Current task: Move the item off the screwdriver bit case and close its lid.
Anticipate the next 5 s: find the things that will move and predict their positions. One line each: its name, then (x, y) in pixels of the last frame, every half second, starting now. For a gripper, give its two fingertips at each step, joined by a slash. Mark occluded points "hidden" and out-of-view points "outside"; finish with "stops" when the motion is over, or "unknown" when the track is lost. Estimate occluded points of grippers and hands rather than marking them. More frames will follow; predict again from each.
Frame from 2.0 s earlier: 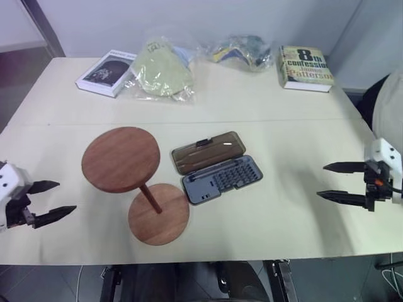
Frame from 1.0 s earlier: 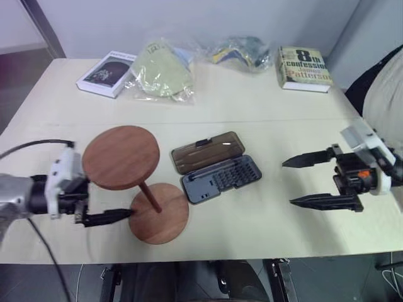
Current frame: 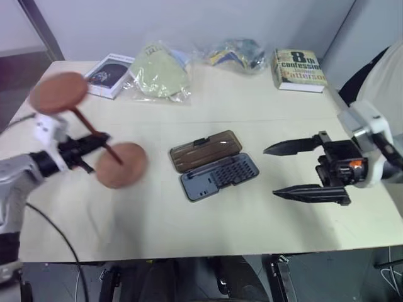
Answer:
wooden stand with two round discs: (90, 130) (44, 127) stops
screwdriver bit case with hinged lid: (216, 167) (216, 167) (216, 167) (216, 170) (214, 181) (213, 193) (203, 200) (200, 200) (197, 200) (192, 199) (192, 199)
left gripper: (106, 134)/(110, 138) (45, 135)/(52, 137) (43, 165)/(67, 174) (165, 136)/(178, 152) (177, 149)/(184, 159) (188, 162)/(190, 165) (181, 184)/(182, 187) (176, 206)/(176, 208) (173, 217)/(173, 220) (173, 220)/(173, 222) (174, 215)/(174, 217)
right gripper: (263, 152)/(272, 192) (250, 135)/(254, 171) (252, 137)/(252, 170) (262, 146)/(258, 179) (272, 151)/(266, 185) (283, 156)/(273, 191) (263, 160)/(256, 194) (241, 159)/(235, 187) (224, 162)/(221, 182) (218, 167)/(219, 171) (219, 166)/(219, 169)

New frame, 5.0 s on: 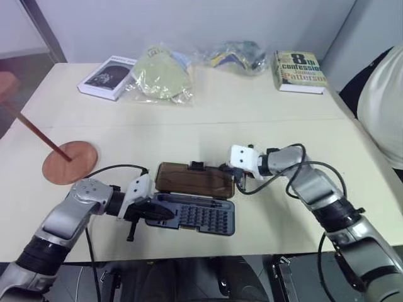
screwdriver bit case with hinged lid: (192, 199) (192, 199) (192, 199) (191, 197) (190, 195) (190, 194) (190, 193) (190, 193) (193, 194) (193, 201) (192, 210)
left gripper: (174, 215)/(174, 217) (176, 213)/(175, 215) (176, 213)/(175, 216) (175, 213)/(175, 216) (175, 213)/(175, 215) (175, 213)/(174, 215) (158, 180)/(158, 182) (153, 156)/(153, 158) (165, 159)/(165, 162) (172, 162)/(171, 164) (169, 169)/(168, 171)
right gripper: (219, 166)/(219, 169) (220, 164)/(220, 168) (222, 154)/(218, 164) (219, 157)/(217, 164) (217, 160)/(217, 164) (217, 162)/(217, 165) (215, 160)/(216, 163) (215, 161)/(216, 164) (230, 148)/(225, 164) (248, 159)/(243, 179) (219, 226)/(220, 230)

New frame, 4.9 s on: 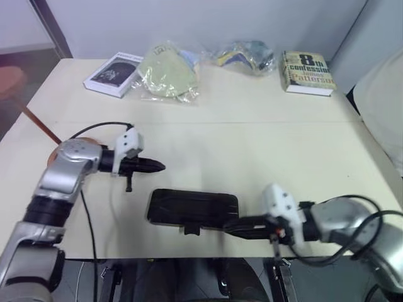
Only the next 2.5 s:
left gripper: (166, 166)/(165, 169) (183, 179)/(181, 182) (200, 191)/(198, 194) (197, 189)/(195, 192) (193, 184)/(190, 192) (135, 180)/(131, 200)
right gripper: (223, 226)/(224, 230) (203, 227)/(203, 231) (183, 228)/(183, 232) (185, 225)/(186, 231) (198, 221)/(195, 235) (277, 196)/(273, 219)

